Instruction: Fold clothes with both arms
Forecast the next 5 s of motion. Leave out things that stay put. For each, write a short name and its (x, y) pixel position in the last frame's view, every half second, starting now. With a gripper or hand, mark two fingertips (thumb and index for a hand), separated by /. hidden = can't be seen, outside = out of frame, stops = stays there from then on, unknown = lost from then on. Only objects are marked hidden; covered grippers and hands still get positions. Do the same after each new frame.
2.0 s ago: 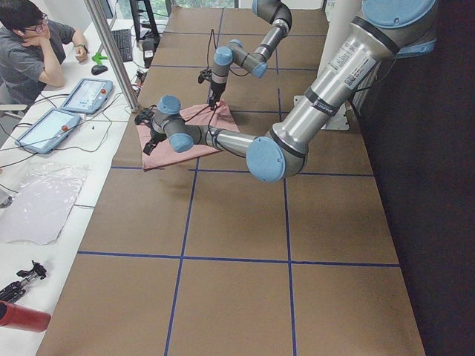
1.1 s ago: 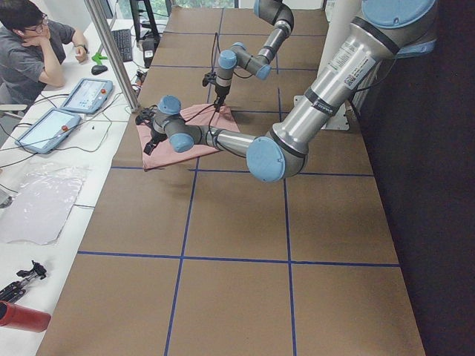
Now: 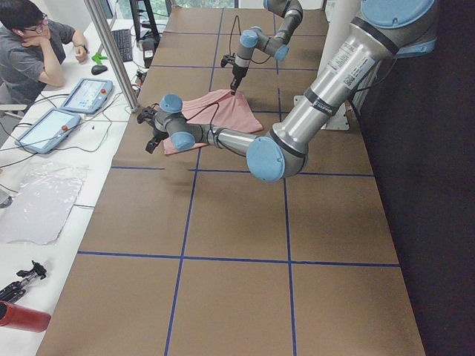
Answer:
pink cloth: (211, 122) (219, 118) (228, 115) (230, 113) (230, 113) (230, 113) (230, 113) (230, 113) (230, 113) (231, 113) (238, 109)
hand on the left: (28, 39)/(22, 36) (29, 39)/(23, 37) (30, 39)/(23, 38) (33, 39)/(27, 38) (37, 39)/(32, 39) (40, 40)/(37, 39) (39, 41)/(35, 40) (38, 43)/(33, 41) (35, 44)/(30, 43) (32, 44)/(26, 44) (32, 44)/(26, 44)
robot's left gripper: (151, 152)/(162, 140) (158, 147)/(168, 134) (199, 129)/(204, 114) (251, 122)/(249, 106) (272, 129)/(269, 120) (278, 134)/(275, 125) (282, 135)/(279, 126) (282, 135)/(280, 127) (282, 134)/(280, 128) (281, 135)/(280, 130) (280, 127)/(280, 127)
robot's right gripper: (233, 95)/(234, 95) (259, 94)/(259, 94) (264, 94)/(265, 94) stops

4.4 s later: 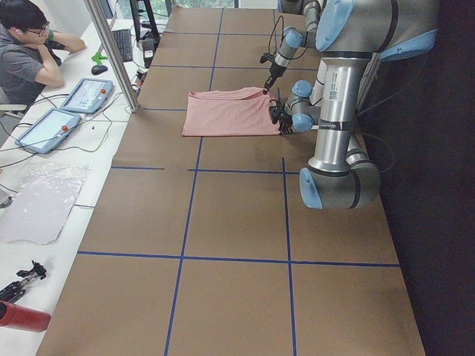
pink cloth: (230, 113) (237, 110) (243, 106) (245, 106) (245, 107) (244, 109) (242, 108) stops
robot's left gripper: (281, 135)/(280, 130) (280, 130)/(280, 130) (286, 106)/(286, 105) (290, 87)/(290, 87) (263, 97)/(263, 96) (244, 104)/(244, 103) (210, 119)/(212, 112) (199, 122)/(204, 109) (201, 118)/(208, 106) (190, 123)/(201, 113) (158, 165)/(178, 155)
robot's right gripper: (264, 94)/(265, 94) (264, 94)/(264, 94) (269, 81)/(269, 80) (279, 66)/(279, 66) (262, 73)/(263, 73) (244, 80)/(244, 79) (216, 88)/(219, 84) (205, 85)/(210, 76) (205, 75)/(208, 66) (209, 48)/(209, 40) (219, 10)/(216, 2)

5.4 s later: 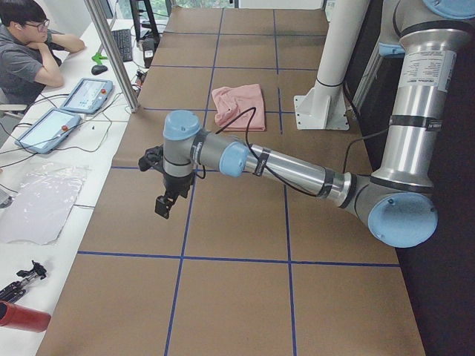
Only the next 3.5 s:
robot's left gripper: (165, 217)/(183, 198) (188, 250)/(200, 226) (202, 258)/(211, 232) (206, 262)/(215, 235) (203, 270)/(213, 244) stops
robot's right gripper: (232, 5)/outside (239, 10)/(239, 4) stops

